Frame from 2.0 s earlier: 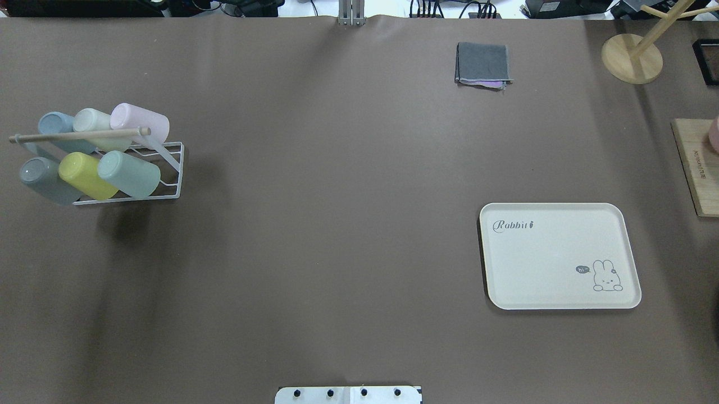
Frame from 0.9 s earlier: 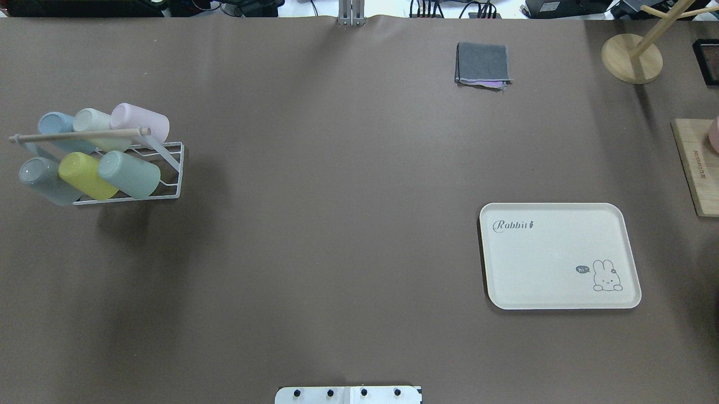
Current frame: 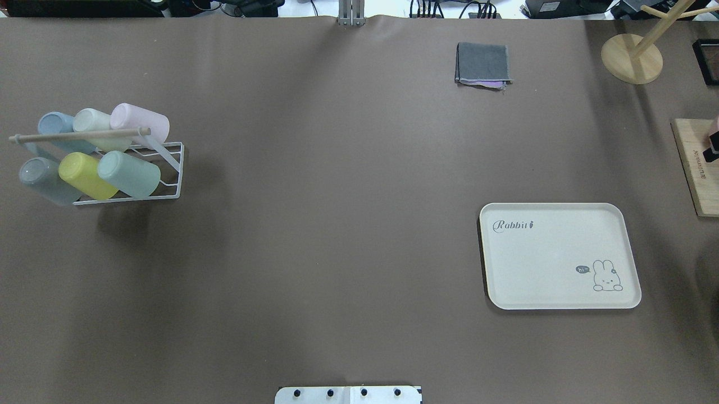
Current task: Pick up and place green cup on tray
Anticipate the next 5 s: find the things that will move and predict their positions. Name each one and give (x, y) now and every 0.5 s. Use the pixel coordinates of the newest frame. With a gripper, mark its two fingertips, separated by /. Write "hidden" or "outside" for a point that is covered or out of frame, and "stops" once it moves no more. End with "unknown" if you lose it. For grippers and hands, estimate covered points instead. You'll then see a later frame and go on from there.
robot's left gripper: outside (30, 163)/(78, 162) (68, 173)/(116, 173) (67, 205)/(115, 209) (54, 227)/(102, 236) (27, 225)/(79, 241) outside/(41, 229) outside/(4, 217) outside outside outside
robot's right gripper: (706, 159)/outside (678, 169)/outside (664, 192)/(707, 194) (638, 211)/(679, 217) (628, 229)/(668, 234) (619, 239)/(657, 242) (613, 247)/(648, 249) (618, 252)/(644, 253) (620, 254)/(642, 255) (619, 255)/(637, 256) (623, 256)/(632, 257)

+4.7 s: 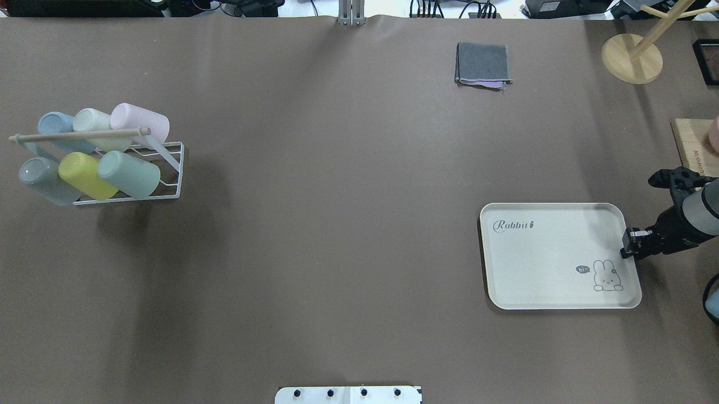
white rabbit tray: (559, 256) (561, 256) (561, 253) (556, 251) (546, 251) (528, 237) (509, 216) (480, 195) (434, 194) (390, 194) (359, 203)
robot's left gripper: outside outside (30, 215)/outside (104, 224)/(67, 234) (125, 224)/(88, 234) (137, 214)/(102, 224) (136, 201)/(99, 211) (133, 188)/(95, 199) (143, 177)/(106, 189) (148, 170)/(112, 183) (148, 169)/(112, 182)
robot's right gripper: (620, 256)/(634, 257) (624, 256)/(632, 257) (626, 257)/(630, 257) (625, 256)/(628, 256) (615, 254)/(618, 254) (596, 238)/(598, 238) (584, 219)/(586, 219) (554, 199)/(556, 199) (511, 193)/(513, 193) (464, 192)/(466, 192) (430, 201)/(433, 201)

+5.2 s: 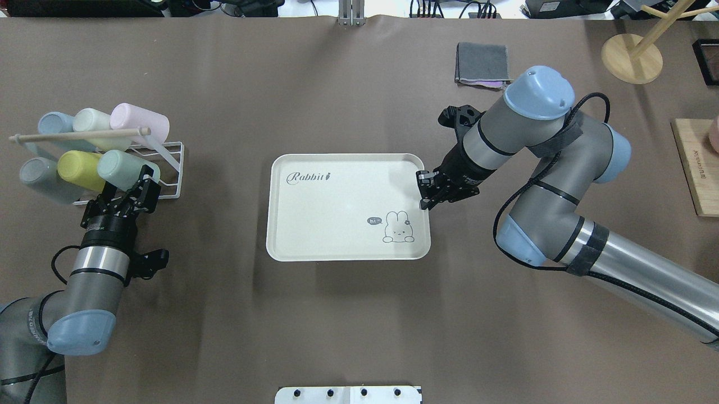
white rabbit tray: (348, 208) (343, 217) (338, 219) stops
green cup: (128, 172) (129, 171) (129, 171) (128, 168) (124, 166) (115, 163) (95, 160) (83, 155) (88, 159) (118, 176) (156, 188)
robot's left gripper: (148, 168)/(113, 181) (146, 168)/(115, 179) (145, 167)/(117, 177) (144, 165)/(117, 175) (143, 163)/(116, 173) (131, 161)/(103, 171) (112, 157)/(83, 168) (99, 152)/(73, 164) (102, 154)/(85, 170) (117, 168)/(121, 192) (149, 174)/(169, 201)
robot's right gripper: (422, 207)/(425, 207) (414, 217)/(416, 218) (408, 218)/(411, 218) (399, 215)/(420, 217) (407, 194)/(445, 199) (465, 179)/(501, 185) (521, 156)/(557, 164) (586, 164)/(622, 170) (633, 182)/(673, 184) (672, 184)/(716, 180) (692, 181)/outside

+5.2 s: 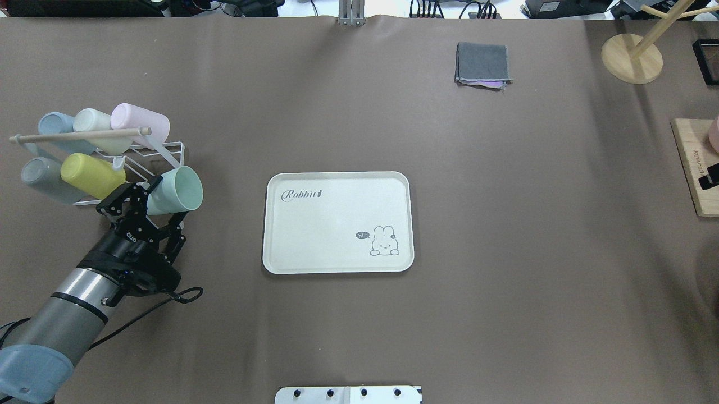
green cup: (172, 191) (223, 185) (274, 178) (321, 173) (334, 178) (340, 185) (343, 194) stops
robot's left gripper: (161, 178)/(185, 206) (217, 185)/(243, 211) (275, 171)/(303, 193) (309, 165)/(335, 182) (324, 169)/(350, 185) (325, 179)/(350, 194) (327, 187)/(353, 203) (327, 187)/(354, 204) (329, 185)/(357, 203) stops
robot's right gripper: (700, 184)/outside outside outside outside stops

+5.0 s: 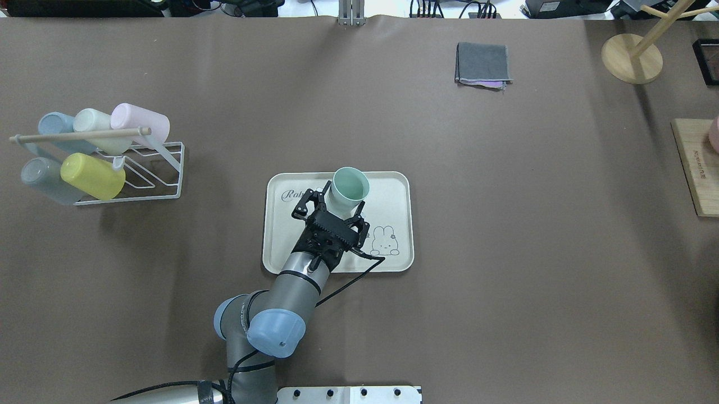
green cup: (347, 192) (345, 192) (344, 193) (343, 194) (341, 195) (337, 194) stops
robot's left gripper: (330, 185)/(360, 203) (328, 185)/(358, 204) (326, 186)/(355, 204) (325, 186)/(357, 205) (326, 186)/(357, 205) (318, 187)/(352, 207) (306, 187)/(342, 208) (312, 186)/(350, 208) (303, 177)/(344, 201) (243, 170)/(283, 203) (152, 181)/(187, 217)

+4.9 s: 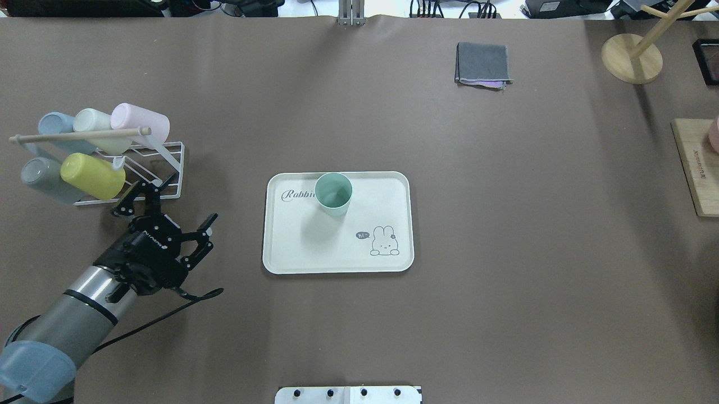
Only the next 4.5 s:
robot's left gripper: (172, 178)/(209, 214) (74, 189)/(110, 226) (1, 194)/(36, 230) outside outside outside outside outside outside outside

